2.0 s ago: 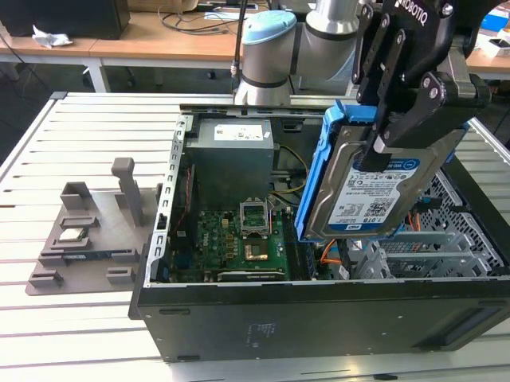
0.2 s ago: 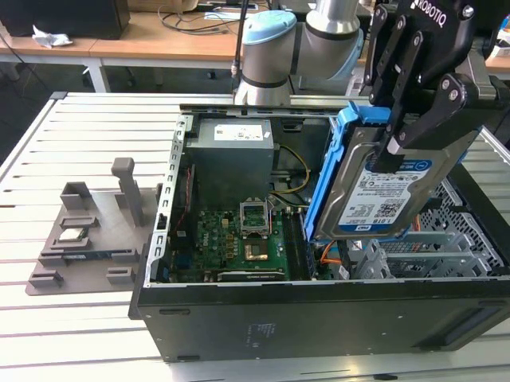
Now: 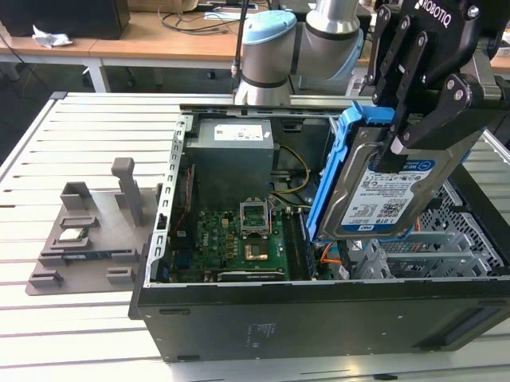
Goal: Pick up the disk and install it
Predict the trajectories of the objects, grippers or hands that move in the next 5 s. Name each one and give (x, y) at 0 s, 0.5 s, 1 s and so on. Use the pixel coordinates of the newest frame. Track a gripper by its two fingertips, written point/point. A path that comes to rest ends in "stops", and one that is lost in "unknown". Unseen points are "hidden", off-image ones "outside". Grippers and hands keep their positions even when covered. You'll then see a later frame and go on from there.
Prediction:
hard disk in blue caddy: (392, 177) (402, 177) (419, 178) (435, 179) (453, 181) (474, 183) (478, 186) (478, 188) (478, 189) (478, 189) (475, 192)
black Robotiq gripper: (386, 171)/(382, 161) (397, 171)/(393, 161) (415, 172)/(411, 161) (433, 173)/(428, 163) (452, 175)/(446, 165) (474, 176)/(468, 166) (479, 178)/(473, 168) (479, 181)/(473, 170) (479, 181)/(473, 171) (479, 181)/(473, 171) (476, 185)/(470, 174)

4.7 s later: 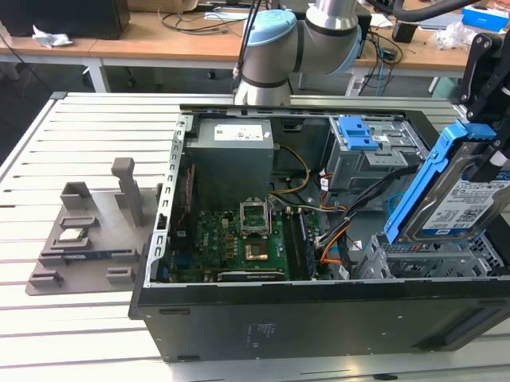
hard disk in blue caddy: (478, 189) (473, 194) (467, 200) (459, 208) (451, 216) (445, 223) (435, 233) (422, 245) (409, 257) stops
black Robotiq gripper: (479, 181)/(473, 171) (475, 187)/(469, 177) (470, 193)/(465, 182) (461, 202)/(455, 192) (454, 211)/(448, 200) (448, 218)/(442, 207) (444, 220)/(438, 208) (442, 219)/(434, 206) (440, 218)/(430, 203) (440, 216)/(433, 204) (453, 214)/(448, 205)

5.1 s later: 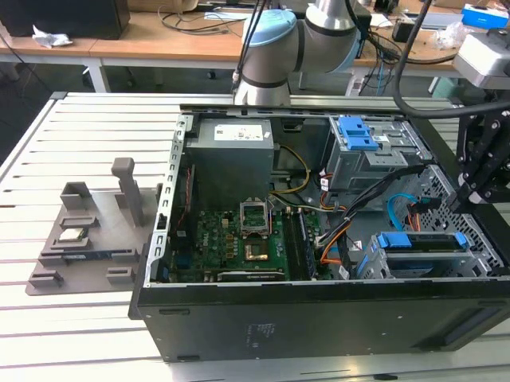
black Robotiq gripper: (459, 213)/(453, 205) (471, 205)/(467, 199) (464, 200)/(461, 196) (451, 200)/(448, 196) (441, 201)/(438, 196) (436, 202)/(431, 196) (437, 205)/(430, 193) (440, 209)/(430, 190) (440, 210)/(429, 190) stops

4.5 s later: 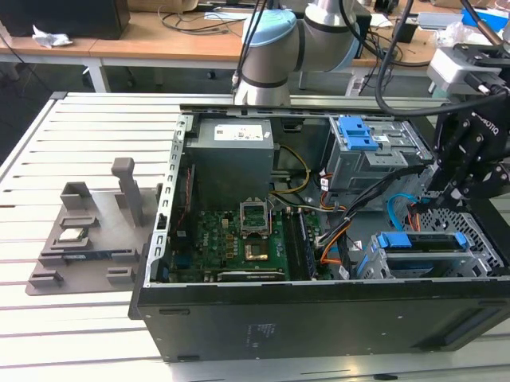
black power connector with red and orange wires: (426, 205) (426, 205) (426, 205) (426, 205) (425, 206) (425, 208) (424, 209) (426, 213) (431, 220) (433, 224) (433, 226)
black Robotiq gripper: (438, 210)/(428, 191) (437, 211)/(427, 193) (435, 212)/(426, 194) (434, 213)/(425, 196) (433, 213)/(424, 198) (432, 214)/(426, 201) (432, 214)/(427, 205) (434, 218)/(430, 211) (440, 228)/(436, 221) (441, 234)/(437, 227) (442, 237)/(438, 230)

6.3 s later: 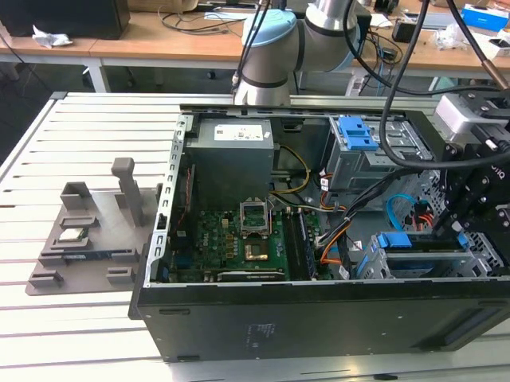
black Robotiq gripper: (441, 239)/(437, 232) (440, 240)/(436, 232) (450, 229)/(442, 216) (457, 220)/(447, 205) (461, 212)/(452, 197) (461, 212)/(452, 197) (461, 212)/(452, 197) (458, 211)/(447, 194) (454, 212)/(442, 192) (447, 215)/(437, 198) (439, 218)/(431, 204)

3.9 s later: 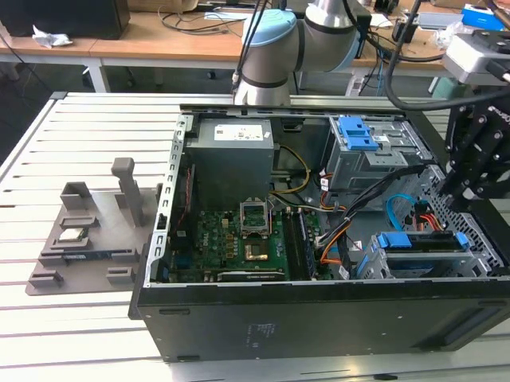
blue SATA data cable: (401, 209) (401, 210) (402, 211) (402, 211) (403, 212) (404, 213) (406, 215) stops
black Robotiq gripper: (456, 211)/(443, 191) (448, 214)/(438, 197) (441, 217)/(432, 203) (434, 220)/(427, 209) (426, 223)/(421, 215) (425, 228)/(421, 221) (427, 234)/(423, 227) (428, 236)/(424, 230) stops

